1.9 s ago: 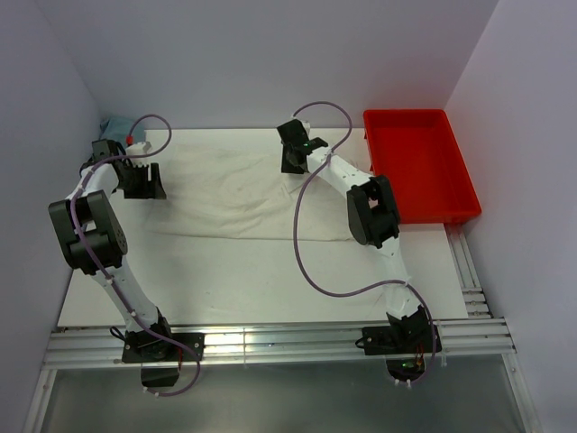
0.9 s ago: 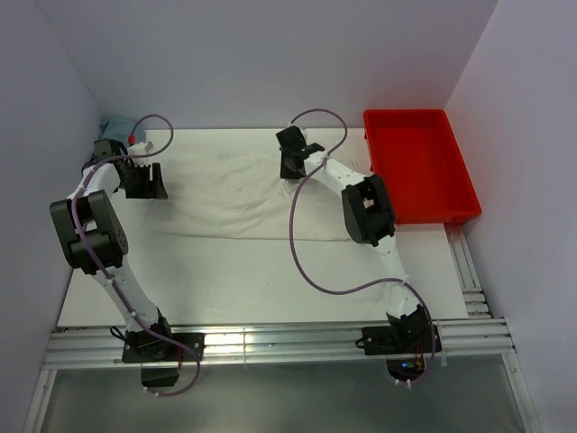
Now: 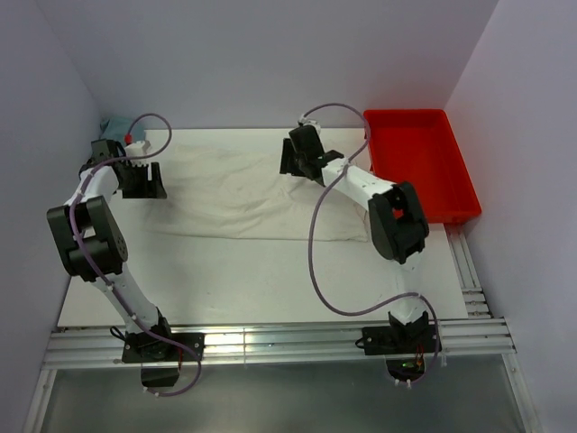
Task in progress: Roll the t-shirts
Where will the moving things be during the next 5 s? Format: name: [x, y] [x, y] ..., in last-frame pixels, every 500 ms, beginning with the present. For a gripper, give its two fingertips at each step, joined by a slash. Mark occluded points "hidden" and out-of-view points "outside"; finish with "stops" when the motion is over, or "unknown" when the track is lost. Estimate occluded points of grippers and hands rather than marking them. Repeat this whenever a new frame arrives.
white t-shirt: [258, 196] [258, 196] [258, 196] [258, 196] [258, 196] [258, 196] [257, 199] [256, 207] [253, 226] [252, 232] [252, 232]
robot's left gripper: [148, 196]/[166, 196] [126, 218]/[146, 217] [142, 233]/[158, 230] [138, 231]/[155, 225] [137, 223]/[153, 217] [147, 220]/[157, 217] [152, 223]/[152, 223] [139, 240]/[139, 240] [134, 259]/[134, 259] [119, 263]/[133, 261] [114, 247]/[130, 245]
robot's right gripper: [284, 167]/[301, 169] [327, 218]/[345, 227] [343, 237]/[360, 251] [342, 228]/[357, 242] [341, 227]/[356, 242] [340, 225]/[354, 238] [347, 235]/[347, 235] [349, 243]/[349, 243] [339, 281]/[339, 281] [338, 281]/[353, 293] [350, 262]/[365, 273]

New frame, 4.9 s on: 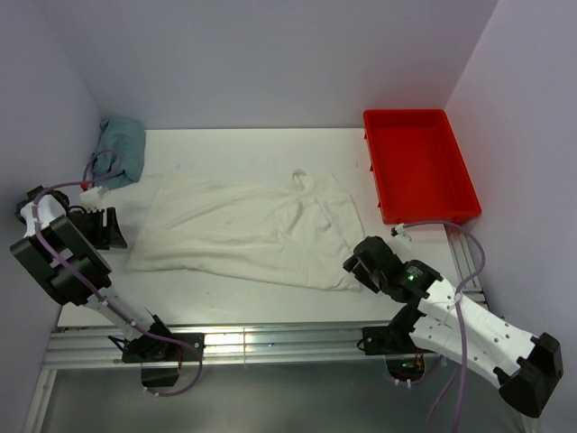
robot's left gripper: [111, 247]/[127, 245] [128, 251]/[143, 251] [136, 254]/[136, 254] [134, 254]/[134, 254] [114, 231]/[129, 231] [138, 173]/[151, 173] [156, 172]/[170, 173] [165, 173]/[178, 174] [171, 172]/[171, 172] [173, 170]/[173, 170] [174, 167]/[174, 167]
robot's right gripper: [346, 263]/[362, 275] [349, 265]/[359, 272] [357, 273]/[357, 273] [356, 282]/[356, 282] [354, 260]/[369, 271] [344, 189]/[358, 197] [336, 181]/[350, 188] [340, 186]/[353, 191] [341, 187]/[354, 192] [340, 191]/[351, 195] [346, 194]/[346, 194]

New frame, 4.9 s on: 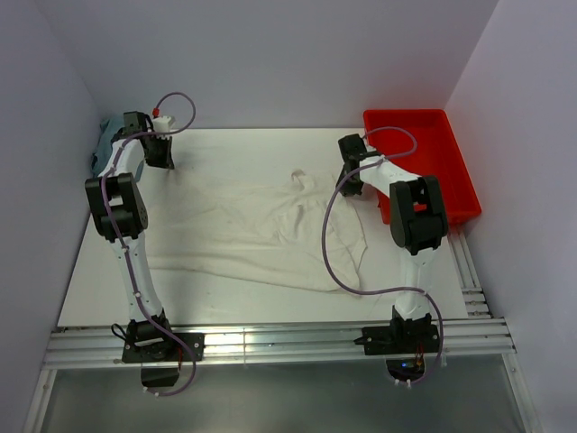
white t-shirt: [252, 232] [252, 232] [252, 236] [252, 240] [253, 244] stops
robot's left gripper: [174, 167]/[174, 167] [170, 169]/[170, 169] [164, 180]/[164, 180] [154, 187]/[154, 187] [156, 212]/[156, 212] [150, 216]/[160, 218] [147, 209]/[159, 211] [146, 203]/[159, 205] [147, 201]/[158, 203] [147, 201]/[158, 203] [148, 208]/[158, 209]
robot's right gripper: [346, 194]/[346, 194] [351, 188]/[351, 188] [353, 209]/[353, 209] [355, 216]/[355, 216] [356, 233]/[356, 233] [350, 223]/[365, 230] [313, 184]/[327, 190] [299, 196]/[310, 201] [302, 199]/[302, 199] [298, 199]/[298, 199] [277, 240]/[277, 240]

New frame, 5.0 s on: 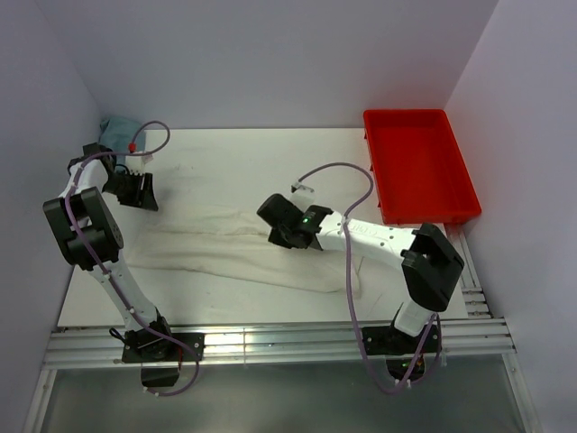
robot's left gripper: [147, 207]/[158, 208] [147, 210]/[158, 212] [137, 189]/[151, 190] [158, 203]/[169, 202] [160, 201]/[160, 201] [153, 194]/[154, 194] [148, 189]/[160, 189] [149, 183]/[161, 183] [151, 185]/[162, 186] stops
robot's right gripper: [278, 237]/[278, 237] [274, 257]/[283, 260] [292, 232]/[306, 237] [319, 219]/[332, 225] [326, 216]/[339, 222] [328, 222]/[341, 228] [315, 205]/[329, 211] [300, 207]/[316, 211] [295, 215]/[306, 217] [310, 228]/[310, 228] [310, 255]/[310, 255]

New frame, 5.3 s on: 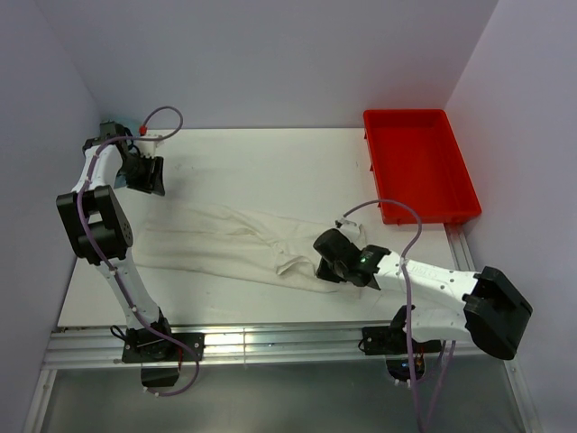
robot's left gripper: [153, 192]/[165, 194] [160, 199]/[171, 203] [162, 204]/[172, 207] [147, 204]/[159, 206] [143, 206]/[154, 208] [139, 205]/[152, 207] [143, 205]/[156, 206] [149, 220]/[162, 220] [146, 223]/[160, 222] [148, 224]/[158, 224] [151, 221]/[151, 221]
robot's right gripper: [319, 272]/[319, 272] [319, 283]/[328, 286] [348, 234]/[360, 243] [350, 231]/[361, 239] [357, 216]/[357, 216] [356, 211]/[367, 219] [356, 209]/[371, 220] [342, 217]/[357, 226] [342, 219]/[357, 228] [342, 223]/[357, 232] [342, 225]/[358, 234]

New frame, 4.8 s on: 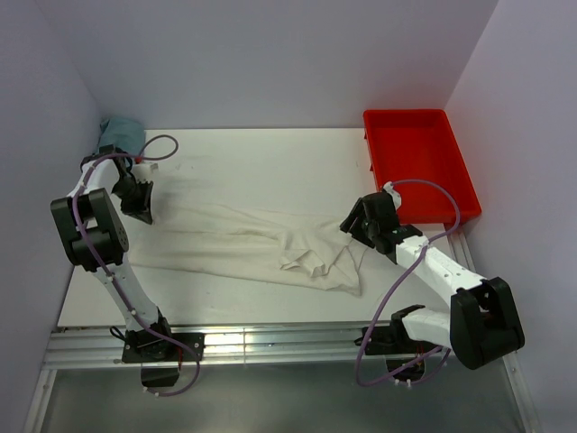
robot's left gripper: [152, 222]/[152, 222] [144, 210]/[144, 210] [145, 214]/[145, 214] [144, 220]/[148, 220] [128, 205]/[141, 207] [169, 198]/[179, 203] [222, 221]/[227, 228] [250, 240]/[255, 248] [258, 249]/[265, 258] [264, 248]/[271, 256] [265, 254]/[273, 263]
robot's right gripper: [342, 225]/[358, 234] [344, 228]/[359, 237] [335, 240]/[350, 247] [317, 258]/[329, 261] [318, 270]/[318, 270] [323, 288]/[323, 288] [321, 290]/[329, 293] [341, 250]/[348, 256] [349, 241]/[355, 246] [350, 243]/[356, 247] [353, 237]/[353, 237]

